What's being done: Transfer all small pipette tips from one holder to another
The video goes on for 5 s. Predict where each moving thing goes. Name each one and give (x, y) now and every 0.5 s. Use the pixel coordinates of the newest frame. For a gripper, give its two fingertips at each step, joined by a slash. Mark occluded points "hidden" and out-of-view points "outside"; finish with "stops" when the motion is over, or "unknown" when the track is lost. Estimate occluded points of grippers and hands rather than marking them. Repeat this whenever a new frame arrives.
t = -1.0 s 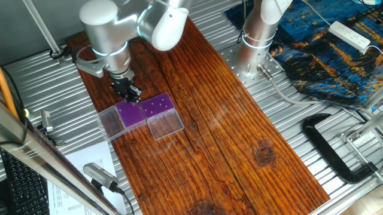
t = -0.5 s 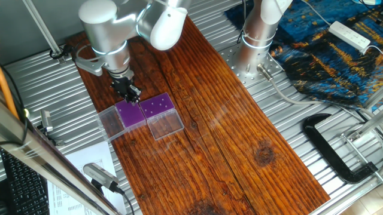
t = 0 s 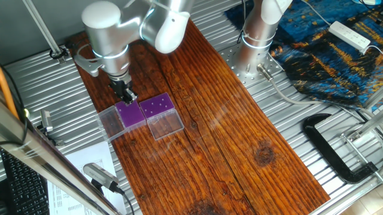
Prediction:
small clear pipette tip: (120, 110) (120, 110) (120, 110) (120, 110) (120, 110) (120, 110) (119, 108) (121, 105) (130, 103) (137, 103) (140, 103)
gripper: (129, 105)/(126, 103) (122, 107)/(121, 106) (122, 110)/(118, 107) (122, 110)/(118, 108) (121, 111)/(118, 108) (120, 110)/(119, 110) (120, 108)/(119, 108) (120, 104)/(119, 104) (127, 101)/(127, 101) (134, 101)/(134, 101) (138, 101)/(138, 101)

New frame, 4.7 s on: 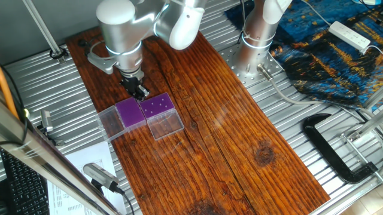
gripper: (137, 101)/(137, 101) (139, 101)/(139, 101) (141, 101)/(140, 101) (141, 102)/(141, 102) (142, 102)/(142, 101) (143, 102)/(142, 102) (143, 102)/(142, 102) (144, 104)/(140, 101) (137, 99)/(135, 97) (133, 90)/(133, 90) (135, 88)/(135, 88)

